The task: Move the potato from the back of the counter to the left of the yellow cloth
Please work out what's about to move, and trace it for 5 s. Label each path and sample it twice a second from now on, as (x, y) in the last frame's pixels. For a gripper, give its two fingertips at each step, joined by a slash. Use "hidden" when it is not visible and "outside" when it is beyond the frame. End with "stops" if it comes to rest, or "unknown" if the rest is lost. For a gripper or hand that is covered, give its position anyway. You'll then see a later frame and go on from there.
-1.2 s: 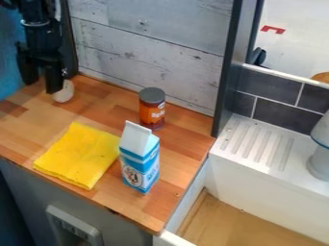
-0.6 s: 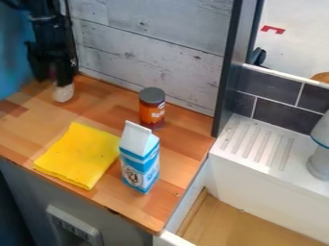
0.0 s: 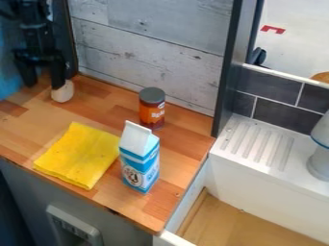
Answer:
beige potato: (62, 88) (64, 88) (66, 90) (54, 98) (18, 121) (4, 130) (8, 129) (11, 128) stops
black robot gripper: (31, 85)/(58, 88) (47, 97)/(74, 96) (56, 101)/(80, 99) (44, 109)/(66, 108) (13, 127)/(31, 132) (10, 125)/(26, 133) (28, 107)/(45, 118) (45, 90)/(64, 102) (81, 82)/(95, 94) (80, 82)/(96, 92) (75, 84)/(94, 92)

